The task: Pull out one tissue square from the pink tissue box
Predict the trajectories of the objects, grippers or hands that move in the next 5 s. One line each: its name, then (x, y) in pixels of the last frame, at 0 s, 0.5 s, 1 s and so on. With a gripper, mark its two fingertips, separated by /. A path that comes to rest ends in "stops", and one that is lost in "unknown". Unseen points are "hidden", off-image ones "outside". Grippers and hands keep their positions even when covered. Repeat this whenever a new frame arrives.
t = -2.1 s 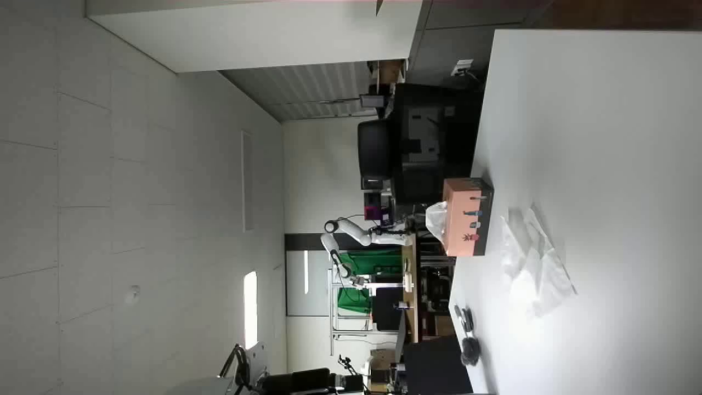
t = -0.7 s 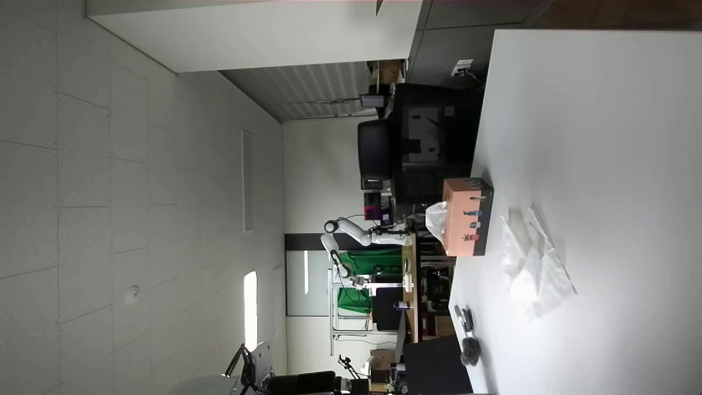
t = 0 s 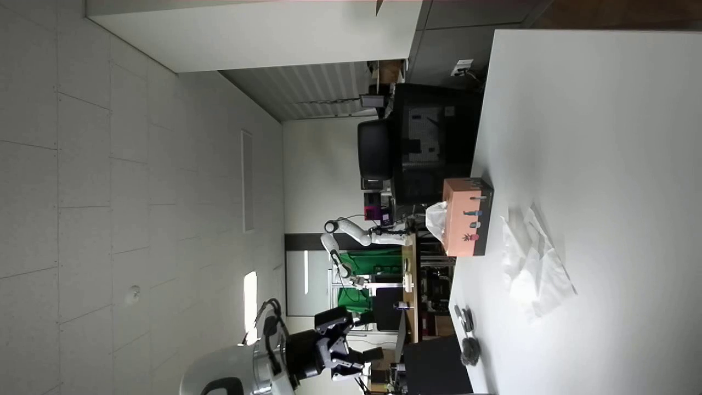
black robot gripper: (372, 317)/(382, 352) (384, 256)/(388, 298) (396, 223)/(405, 255) (395, 223)/(404, 254) (394, 222)/(402, 253) (395, 215)/(403, 242) (398, 204)/(405, 227) (396, 200)/(403, 223) (396, 200)/(403, 223) (399, 203)/(406, 226) (416, 215)/(417, 236)

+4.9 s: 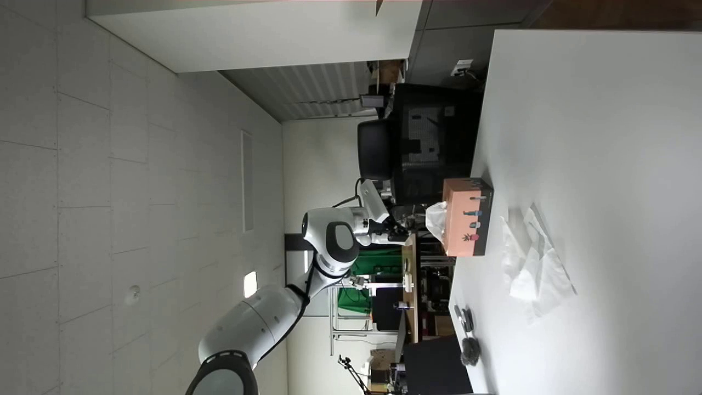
white tissue: (437, 222) (437, 222) (437, 222) (436, 222) (435, 221) (425, 218) (412, 212) (405, 228) (425, 253) (440, 254) (445, 251)
black robot gripper: (415, 215)/(416, 236) (428, 215)/(428, 234) (436, 215)/(435, 230) (436, 220)/(435, 224) (430, 217)/(430, 220) (408, 213)/(408, 216) (385, 208)/(385, 211) (379, 226)/(379, 229) (393, 241)/(392, 244) (408, 246)/(407, 249) (414, 247)/(412, 250)

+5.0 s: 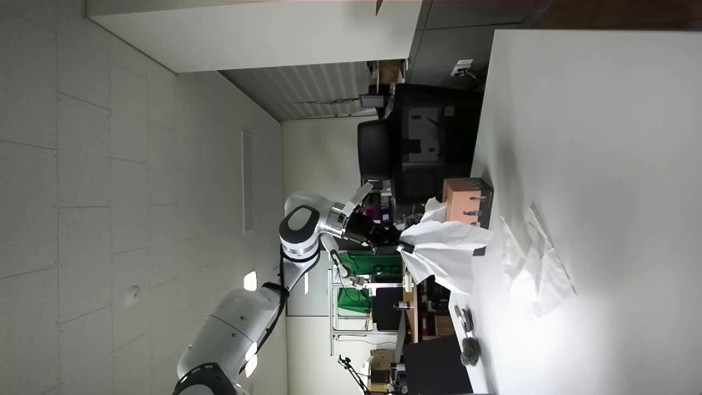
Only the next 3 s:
white tissue: (445, 251) (460, 261) (480, 266) (490, 262) (494, 245) (481, 218) (495, 212)
black robot gripper: (414, 247)/(412, 250) (429, 258)/(428, 261) (453, 262)/(451, 266) (472, 256)/(470, 260) (478, 228)/(476, 238) (446, 209)/(448, 226) (423, 228)/(422, 242)

